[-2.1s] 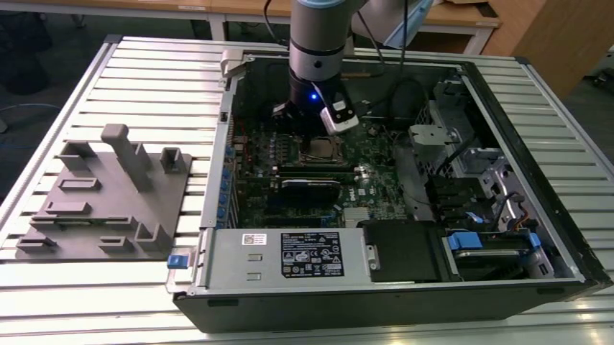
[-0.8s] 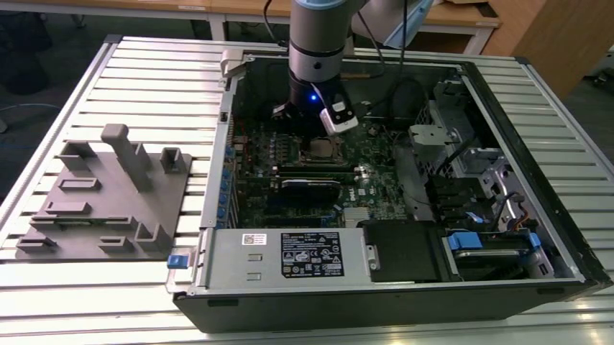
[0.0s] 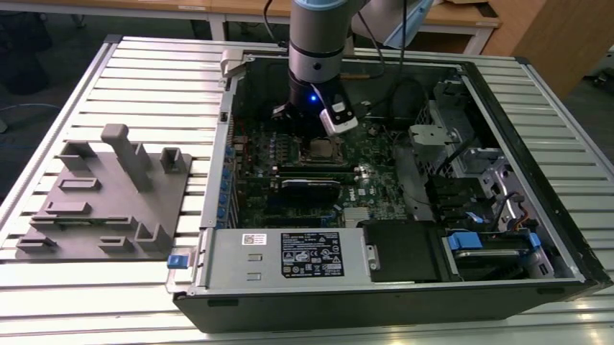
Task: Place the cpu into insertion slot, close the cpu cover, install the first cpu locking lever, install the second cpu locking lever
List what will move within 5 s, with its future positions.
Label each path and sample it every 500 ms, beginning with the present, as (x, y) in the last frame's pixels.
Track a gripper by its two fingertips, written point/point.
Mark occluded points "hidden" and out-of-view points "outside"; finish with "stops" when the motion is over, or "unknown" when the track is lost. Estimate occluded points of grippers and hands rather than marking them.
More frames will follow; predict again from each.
gripper: (305, 150)/(305, 150) (305, 150)/(305, 150) (306, 148)/(305, 148) (306, 145)/(305, 145) (306, 145)/(306, 145) (311, 145)/(310, 145) (316, 146)/(315, 146) (319, 146)/(319, 146) stops

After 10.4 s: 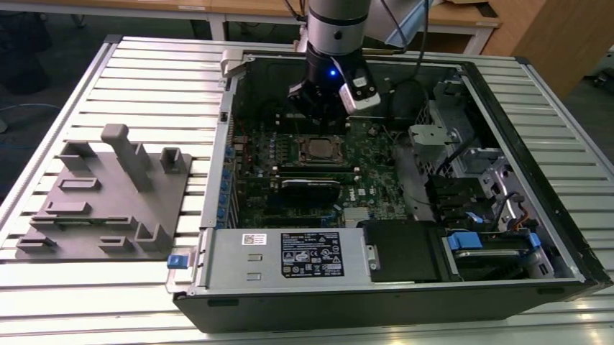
gripper: (323, 134)/(322, 134) (323, 134)/(322, 134) (321, 134)/(321, 134) (318, 134)/(318, 134) (314, 134)/(314, 134) (314, 134)/(313, 134) (314, 133)/(313, 133) (314, 131)/(314, 131) (314, 130)/(314, 130) (313, 130)/(312, 130) (307, 130)/(307, 130)

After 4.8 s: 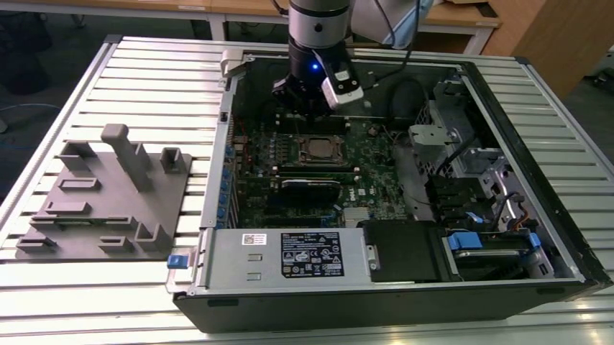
gripper: (310, 130)/(310, 130) (305, 130)/(305, 130) (305, 129)/(305, 129) (305, 127)/(305, 127) (305, 126)/(305, 126) (305, 125)/(305, 125) (302, 125)/(302, 125) (296, 125)/(296, 125) (290, 125)/(290, 125) stops

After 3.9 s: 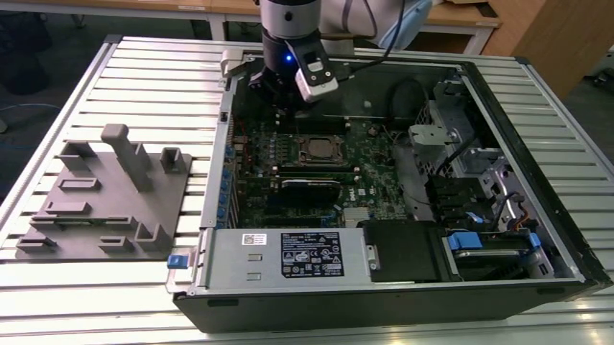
gripper: (291, 125)/(291, 125) (290, 125)/(289, 125) (290, 123)/(289, 123) (290, 119)/(289, 119) (289, 119)/(288, 119) (288, 117)/(288, 117) stops

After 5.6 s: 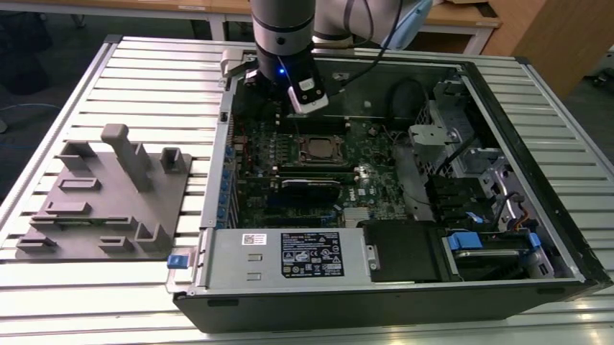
metal cpu locking lever: (296, 124) (296, 123) (300, 122) (306, 122) (313, 126) stops
gripper: (286, 112)/(285, 112) (287, 112)/(287, 112) (294, 112)/(293, 112) (302, 113)/(302, 113) (305, 113)/(304, 113) (305, 114)/(304, 114) (305, 116)/(304, 116) (305, 119)/(305, 119) (306, 120)/(306, 120) (310, 121)/(310, 121) (313, 121)/(312, 121)

